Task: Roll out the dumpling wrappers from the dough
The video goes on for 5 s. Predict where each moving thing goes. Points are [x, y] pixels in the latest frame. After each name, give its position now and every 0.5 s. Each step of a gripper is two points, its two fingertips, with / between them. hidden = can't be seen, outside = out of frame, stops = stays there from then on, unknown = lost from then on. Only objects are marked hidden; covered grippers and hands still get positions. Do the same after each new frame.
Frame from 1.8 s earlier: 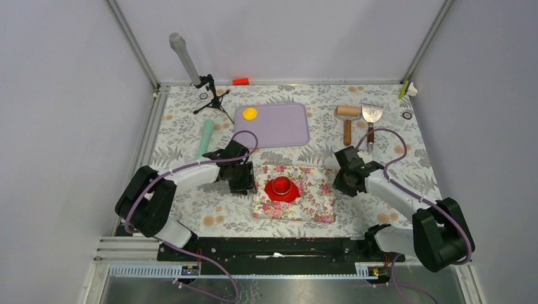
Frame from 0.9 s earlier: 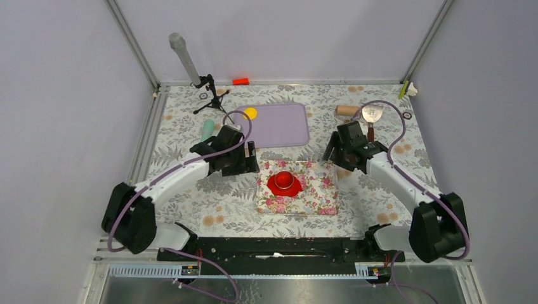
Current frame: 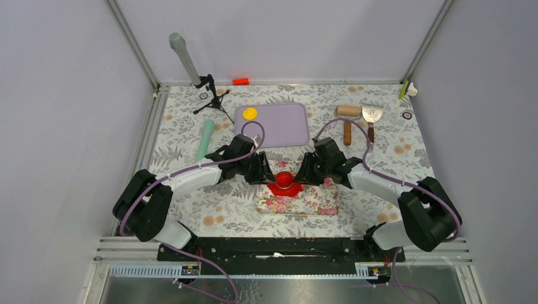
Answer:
robot's left gripper: [270, 182]/[276, 181] [272, 184]/[276, 183] [274, 184]/[276, 183] [269, 188]/[269, 188] [267, 186]/[267, 186] [268, 179]/[271, 178] [278, 174]/[281, 173] [278, 178]/[279, 178] stops

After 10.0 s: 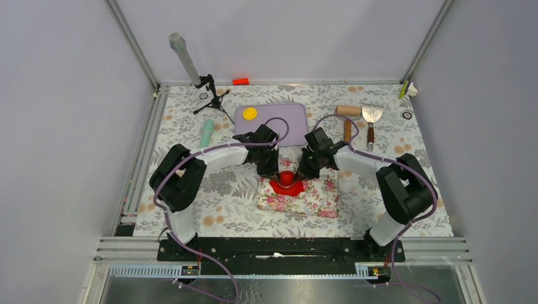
floral tray: [298, 187] [301, 187] [303, 188] [305, 190] [306, 193] stops
flat red dough: [287, 185] [289, 184] [291, 184] [293, 185] stops
metal ring cutter: [287, 179] [289, 178] [291, 179] [293, 179] stops
robot's left gripper: [279, 183]/[279, 183] [281, 182]/[282, 182] [283, 181]/[283, 181] [285, 181]/[286, 181] [287, 183]/[288, 183] stops
robot's right gripper: [296, 179]/[296, 179] [298, 180]/[298, 180] [300, 180]/[300, 180] [301, 180]/[302, 180] [302, 182]/[305, 183] [301, 180]/[305, 181] [299, 176]/[305, 178] [304, 178]/[304, 178] stops

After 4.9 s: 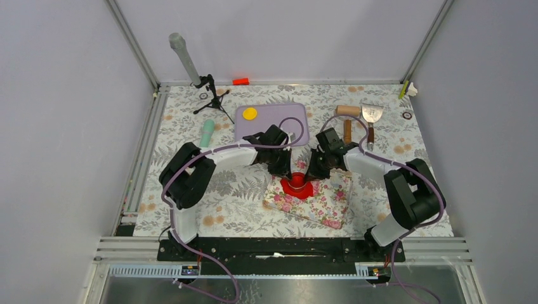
floral tray: [308, 194] [308, 194] [308, 194] [302, 195] [300, 195] [301, 195] [301, 195] [299, 194] [296, 188] [300, 186] [307, 186]
flat red dough: [297, 186] [297, 186] [297, 186] [289, 193] [287, 194] [287, 193] [287, 193] [285, 193] [283, 188] [286, 186] [292, 187]
metal ring cutter: [297, 181] [297, 181] [297, 181] [288, 187] [286, 189] [285, 188] [285, 188] [283, 187] [281, 182] [284, 180] [290, 181]
robot's left gripper: [290, 182]/[290, 182] [290, 181]/[291, 181] [289, 182]/[290, 182] [277, 193]/[285, 194] [273, 188]/[286, 190] [271, 184]/[280, 184] [278, 185]/[279, 185] [277, 185]/[277, 185] [274, 181]/[275, 181] [277, 179]/[278, 179] [278, 185]/[284, 185]
robot's right gripper: [306, 179]/[306, 179] [305, 178]/[305, 178] [303, 177]/[308, 179] [304, 167]/[312, 170] [301, 185]/[308, 191] [294, 186]/[298, 190] [293, 187]/[294, 188] [292, 189]/[292, 189] [290, 182]/[290, 182] [294, 178]/[294, 178] [299, 179]/[304, 182]

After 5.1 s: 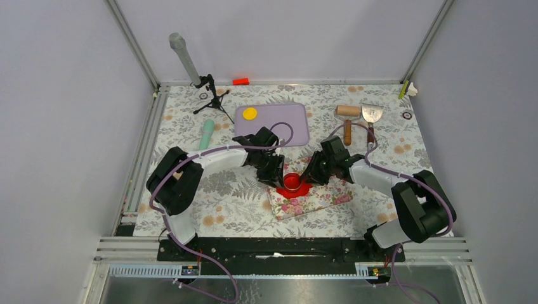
robot's left gripper: [277, 187]/[283, 187] [274, 187]/[282, 188] [280, 181]/[287, 181] [287, 180]/[287, 180] [285, 179]/[285, 179] [282, 178]/[283, 178] [287, 180]/[287, 180] [283, 182]/[283, 182] [283, 181]/[283, 181] [284, 180]/[285, 180] [289, 180]/[289, 180]

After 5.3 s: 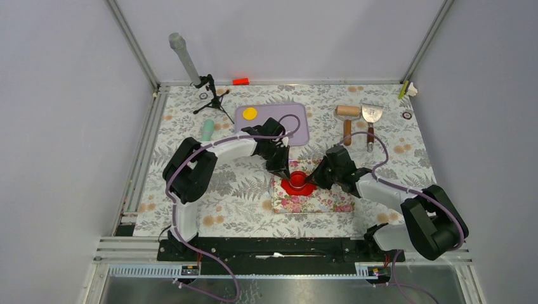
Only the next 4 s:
robot's left gripper: [290, 180]/[290, 180] [288, 182]/[288, 182] [293, 183]/[293, 183] [292, 185]/[292, 185] [294, 183]/[295, 183] [295, 185]/[295, 185] [295, 187]/[296, 187] stops

